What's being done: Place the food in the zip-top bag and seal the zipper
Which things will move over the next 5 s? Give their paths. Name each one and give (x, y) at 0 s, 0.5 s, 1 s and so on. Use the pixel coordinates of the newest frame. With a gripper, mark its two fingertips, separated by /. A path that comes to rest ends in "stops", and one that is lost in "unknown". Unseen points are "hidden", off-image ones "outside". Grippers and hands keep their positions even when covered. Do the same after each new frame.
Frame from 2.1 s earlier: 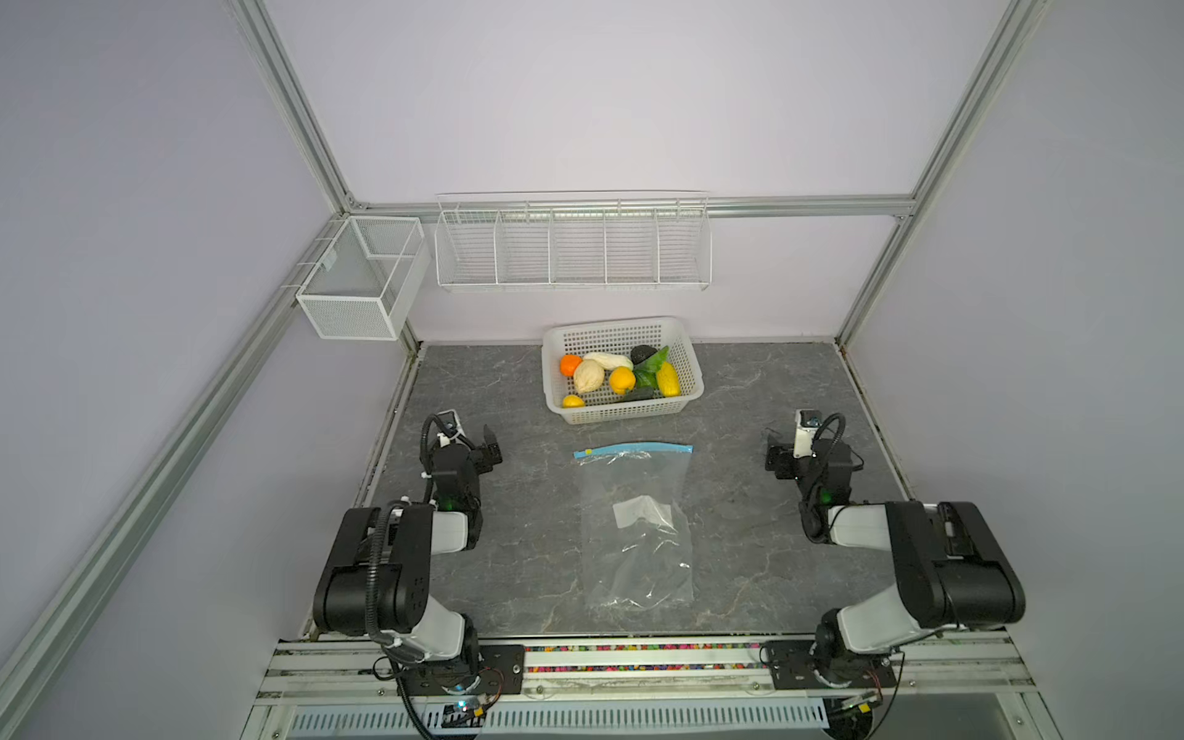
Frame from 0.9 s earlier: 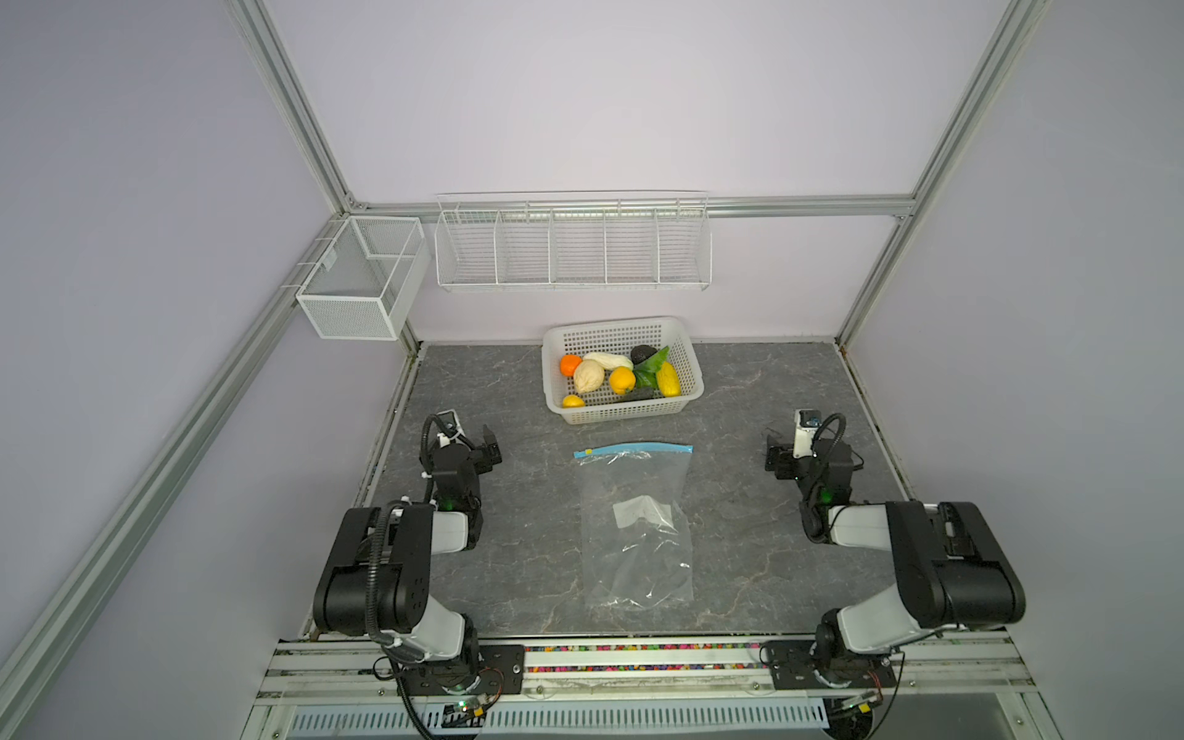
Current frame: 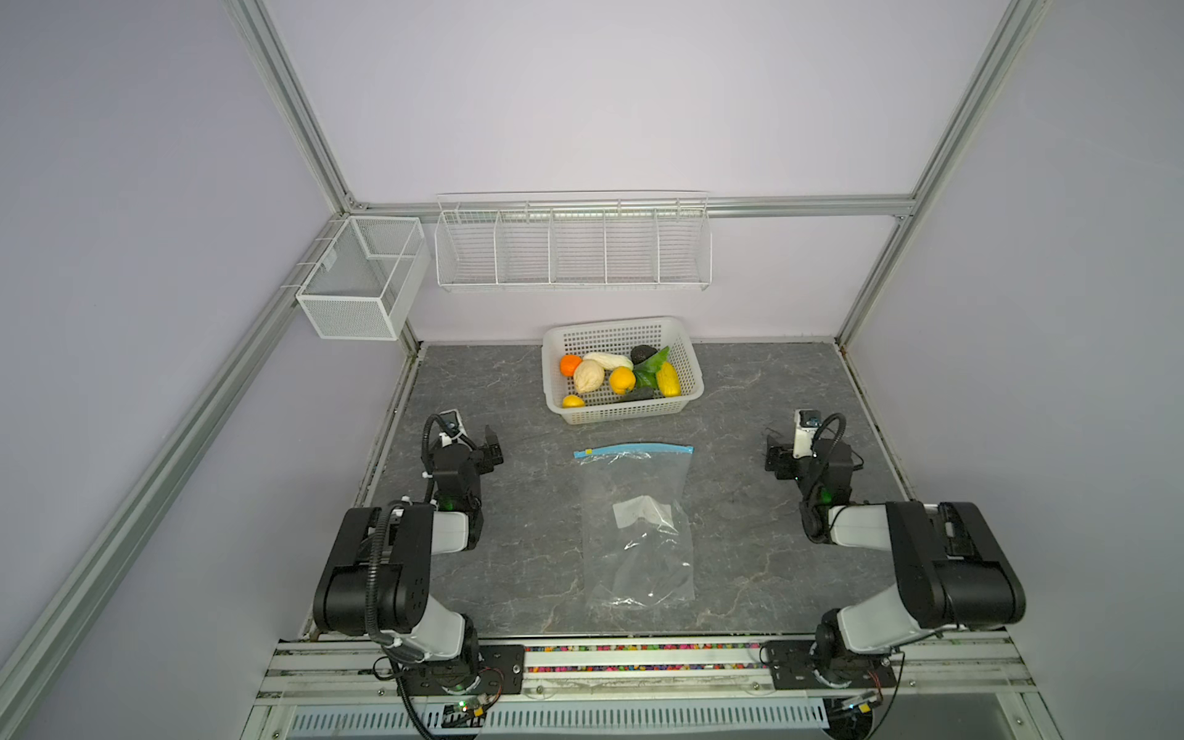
clear zip-top bag with blue zipper: (636, 525) (636, 525) (636, 525) (636, 525) (633, 524) (613, 517) (594, 511) (583, 507) stops
robot's left gripper: (441, 440)/(488, 430) (442, 416)/(490, 408) (490, 450)/(536, 438) (529, 506)/(572, 495) (537, 520)/(578, 507) (531, 516)/(571, 501) (524, 520)/(564, 502) (525, 497)/(562, 476) (515, 404)/(547, 382) (536, 373)/(560, 355) (569, 371)/(591, 356)
robot's right gripper: (769, 438)/(808, 438) (732, 404)/(773, 400) (698, 469)/(734, 469) (684, 537)/(719, 533) (663, 580)/(694, 566) (631, 584)/(660, 565) (587, 571)/(612, 550) (617, 490)/(650, 477) (684, 400)/(718, 407) (673, 379)/(705, 389) (677, 377)/(704, 384)

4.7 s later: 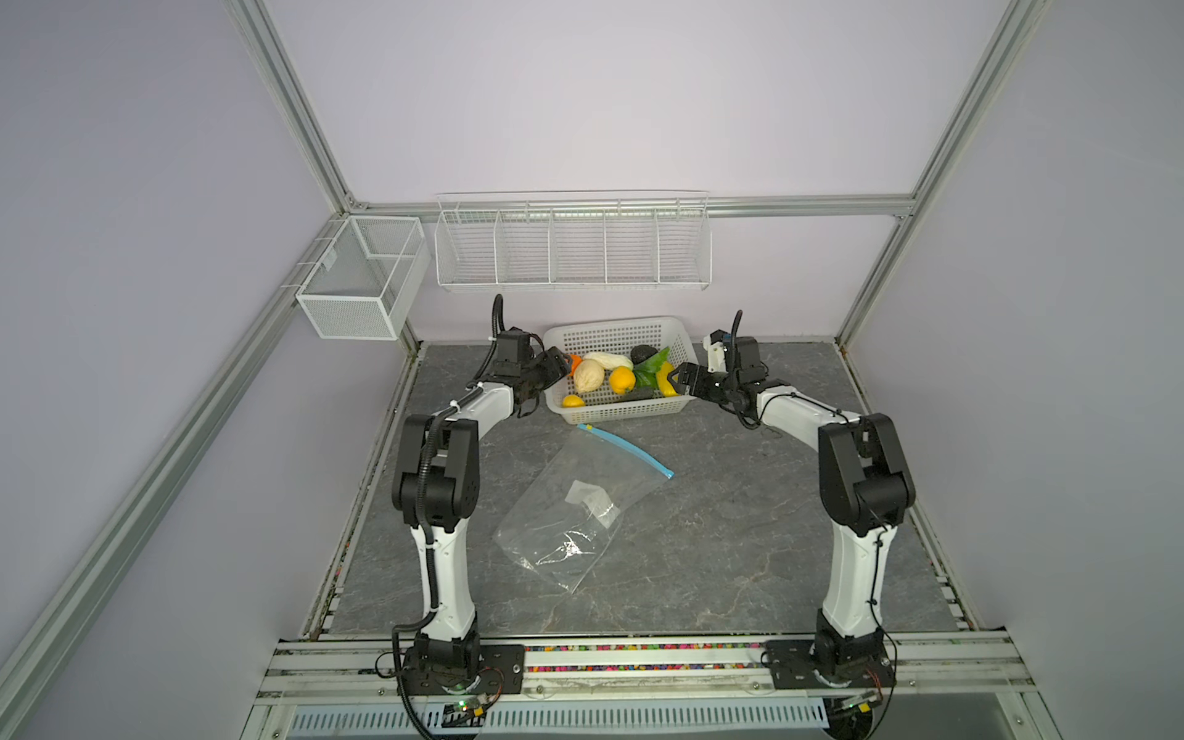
clear zip-top bag with blue zipper: (583, 507) (583, 507) (583, 507) (583, 507) (583, 507) (582, 507) (562, 515) (532, 531) (521, 541) stops
white plastic basket of toy produce: (622, 370) (648, 370) (670, 379) (684, 386) stops
yellow peach with red blush: (622, 379) (646, 377) (668, 388) (681, 396) stops
round beige fruit: (588, 376) (614, 374) (639, 382) (652, 387) stops
robot's left gripper: (550, 376)/(573, 360) (582, 367)/(604, 353) (620, 376)/(644, 365) (614, 401)/(647, 388) (590, 394)/(624, 382) (578, 500)/(615, 486) (554, 509)/(593, 493) (551, 512)/(591, 497) (556, 479)/(599, 466) (563, 484)/(598, 475) (563, 483)/(593, 476)
robot's right gripper: (669, 377)/(698, 385) (690, 376)/(719, 383) (724, 397)/(757, 405) (729, 410)/(765, 418) (691, 439)/(724, 438) (654, 468)/(679, 460) (634, 491)/(655, 481) (599, 538)/(615, 524) (611, 547)/(627, 526) (631, 528)/(647, 507) (631, 527)/(648, 506)

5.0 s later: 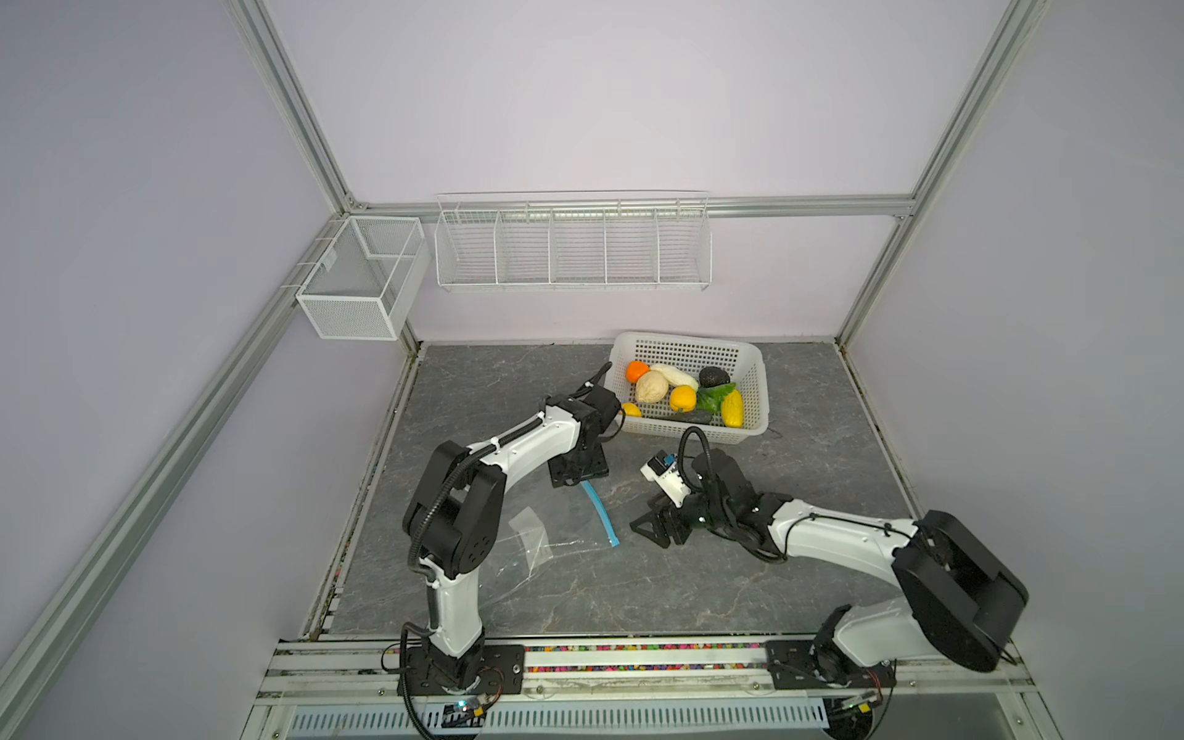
clear zip-top bag with blue zipper: (522, 542) (522, 542) (520, 541) (518, 533) (517, 520) (521, 504) (524, 499) (527, 498) (529, 498) (538, 492) (542, 492)
robot's left gripper: (563, 483)/(593, 476) (564, 481)/(589, 478) (572, 483)/(581, 482) (575, 487)/(576, 487) (573, 455)/(574, 455) (578, 440)/(579, 440) (583, 439)/(585, 439) (587, 438)/(589, 438) (588, 437)/(590, 437) (591, 430)/(593, 430) (599, 433)/(601, 433)
robot's right gripper: (631, 527)/(648, 506) (631, 525)/(648, 504) (633, 528)/(650, 507) (632, 526)/(649, 505) (627, 479)/(649, 467) (611, 454)/(632, 452) (602, 442)/(620, 442) (599, 446)/(617, 446) (604, 439)/(621, 440) (599, 457)/(616, 459) (591, 439)/(610, 441)

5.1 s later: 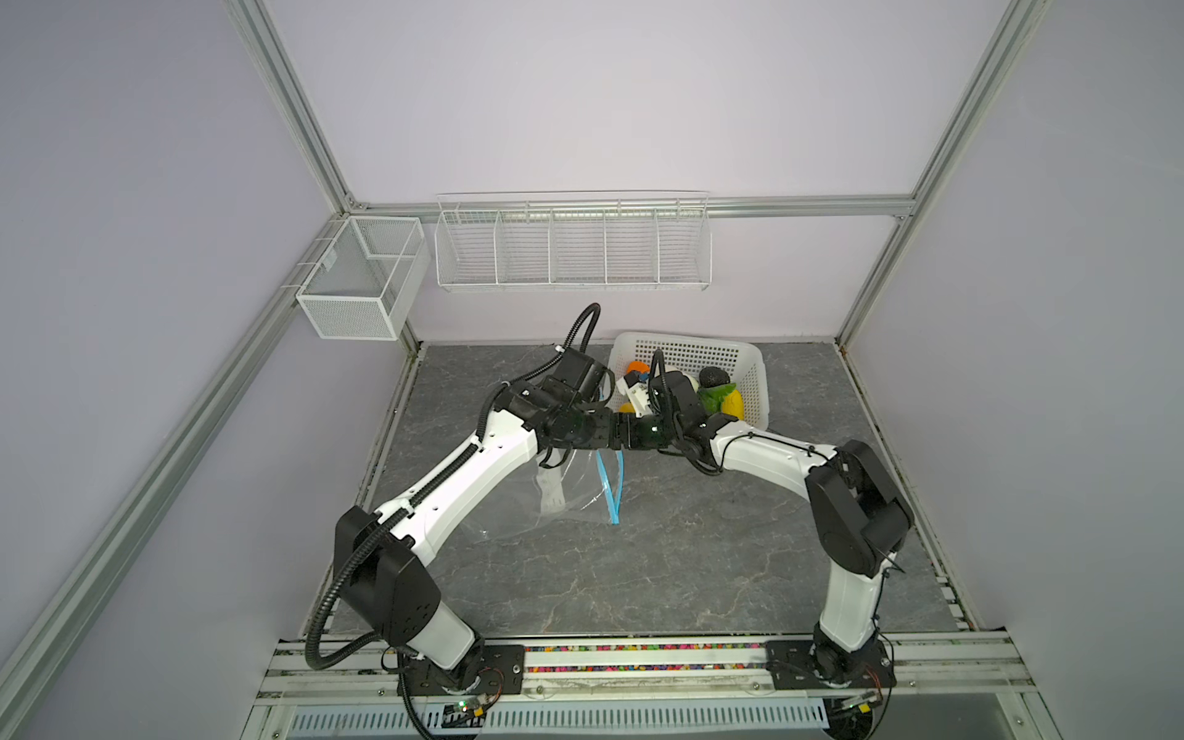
robot's right gripper: (590, 435)/(609, 436) (601, 441)/(620, 444) (601, 446)/(623, 448) (617, 457)/(643, 458) (628, 442)/(656, 440) (647, 407)/(676, 403) (674, 393)/(704, 390) (672, 393)/(700, 390) stops

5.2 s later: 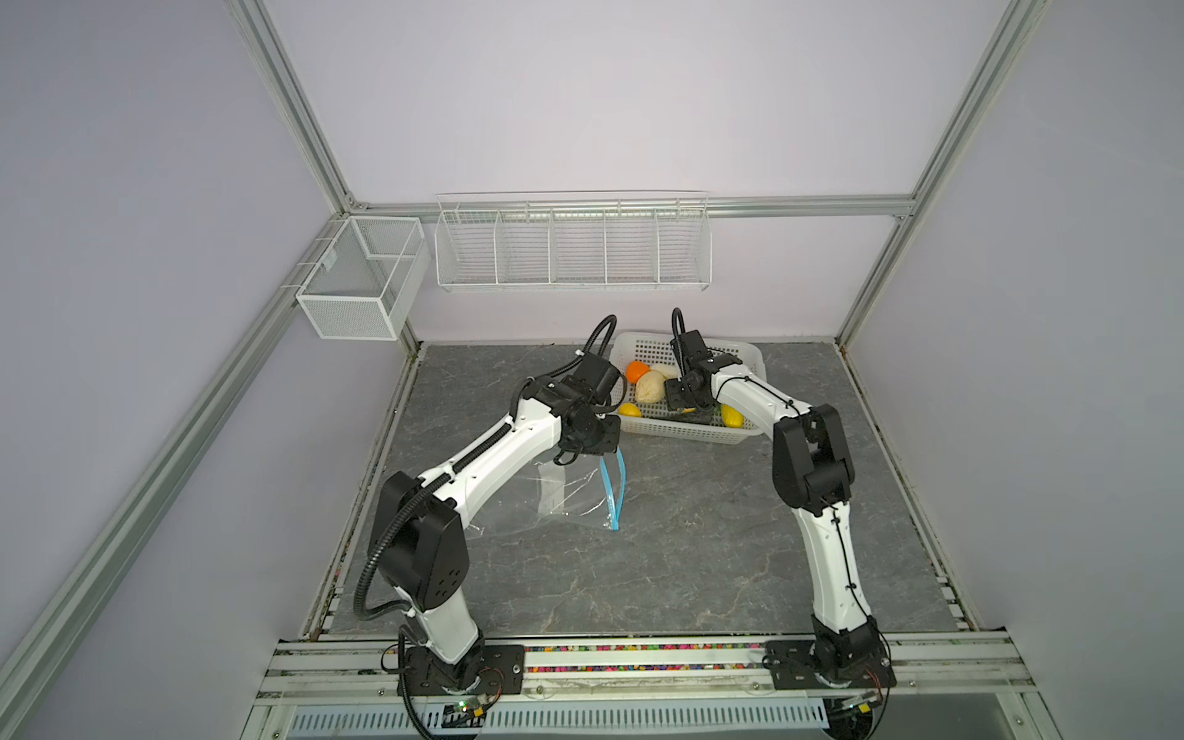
yellow peach with red blush: (683, 398) hidden hidden (650, 435) (631, 445) (623, 447) (617, 460) (610, 478) (543, 502) (495, 514) (492, 517)
robot's right gripper: (672, 400)/(696, 396) (674, 391)/(699, 386) (667, 399)/(692, 394) (632, 443)/(651, 435) (617, 446)/(632, 438) (607, 451)/(620, 444) (607, 457)/(619, 450) (602, 462)/(618, 455) (596, 464)/(618, 456) (606, 463)/(634, 455) (622, 443)/(655, 434)

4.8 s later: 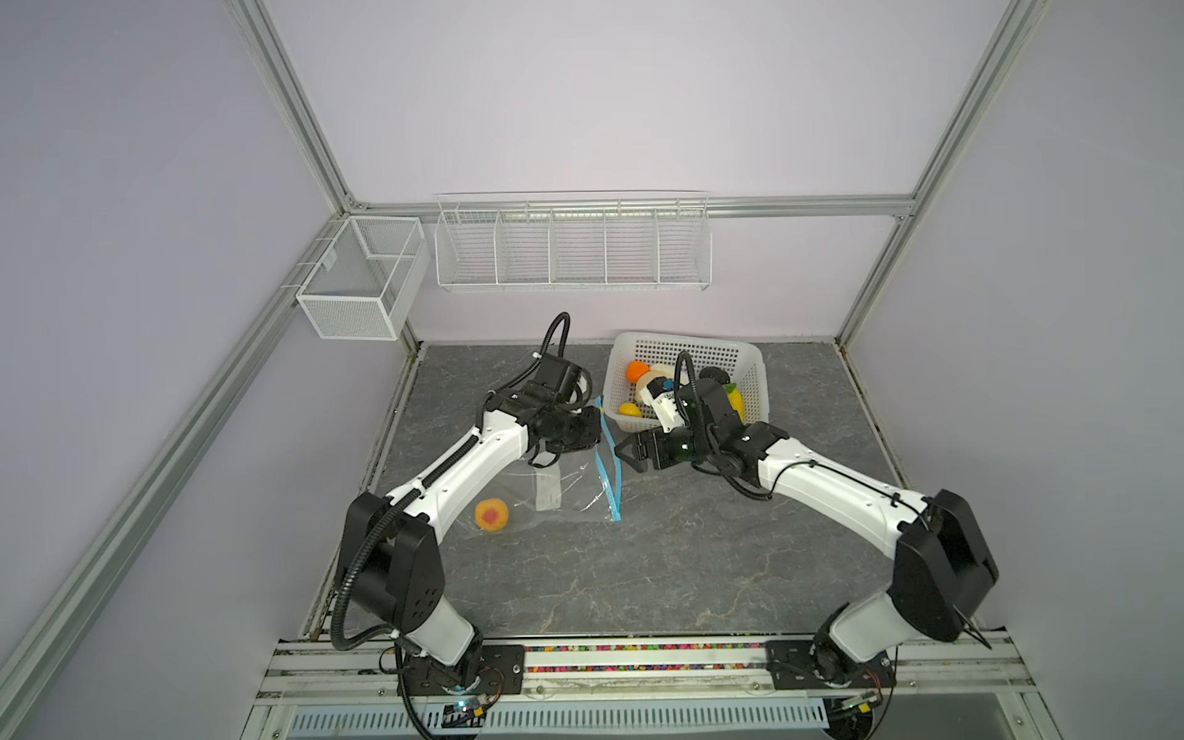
round beige fruit: (651, 387) (651, 387) (651, 387) (651, 387) (651, 387) (651, 387) (651, 387) (651, 387) (653, 383) (662, 383) (657, 410)
robot's right gripper: (616, 452)/(647, 443) (635, 434)/(672, 425) (692, 411)/(730, 406) (666, 396)/(699, 391) (641, 389)/(673, 379) (634, 393)/(666, 381) (634, 396)/(666, 384) (637, 395)/(666, 384) (640, 392)/(668, 382) (649, 389)/(679, 379) (647, 422)/(675, 411)

